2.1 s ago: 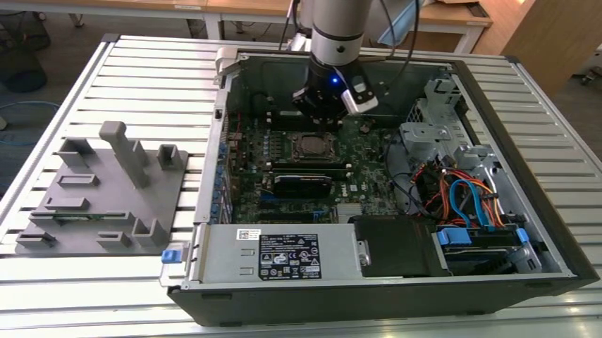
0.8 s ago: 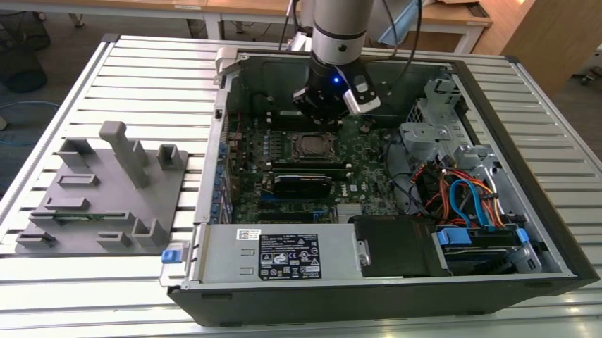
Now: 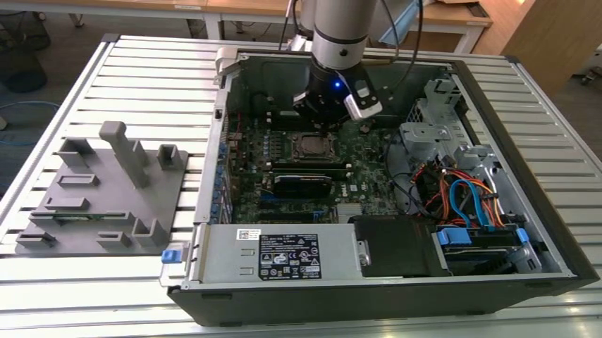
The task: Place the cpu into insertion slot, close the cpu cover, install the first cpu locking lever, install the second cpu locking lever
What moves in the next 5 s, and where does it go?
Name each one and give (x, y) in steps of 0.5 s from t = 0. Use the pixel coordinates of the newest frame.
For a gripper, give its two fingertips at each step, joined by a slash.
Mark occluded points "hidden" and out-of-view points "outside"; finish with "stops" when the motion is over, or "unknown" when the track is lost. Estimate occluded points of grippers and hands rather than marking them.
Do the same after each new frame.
gripper: (323, 142)/(323, 142) (323, 142)/(323, 142) (324, 137)/(324, 137) (324, 137)/(324, 137) (324, 140)/(324, 140) (325, 143)/(325, 143) (325, 145)/(325, 145) (325, 147)/(325, 147) (326, 149)/(326, 149) (326, 152)/(326, 152) (326, 154)/(326, 154)

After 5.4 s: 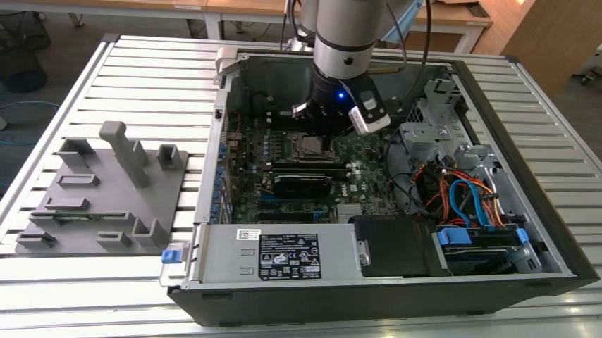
metal cpu locking lever: (324, 151) (323, 152) (319, 153) (317, 155) (315, 156) stops
gripper: (324, 154)/(324, 154) (323, 156)/(323, 156) (317, 159)/(317, 159) (313, 159)/(313, 159) (312, 160)/(312, 160) (311, 163)/(311, 163) (309, 164)/(308, 164) stops

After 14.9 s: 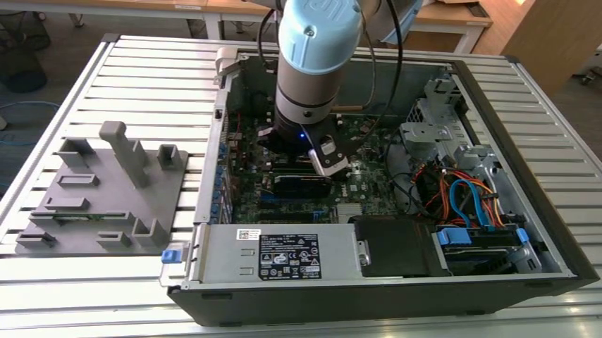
gripper: (293, 166)/(293, 166) (293, 164)/(293, 164) (293, 162)/(293, 162) (293, 159)/(293, 159) (293, 156)/(293, 156) (294, 153)/(293, 153) (294, 149)/(294, 149) (295, 146)/(294, 146) (298, 146)/(297, 146) (301, 146)/(301, 146) (303, 147)/(303, 147)

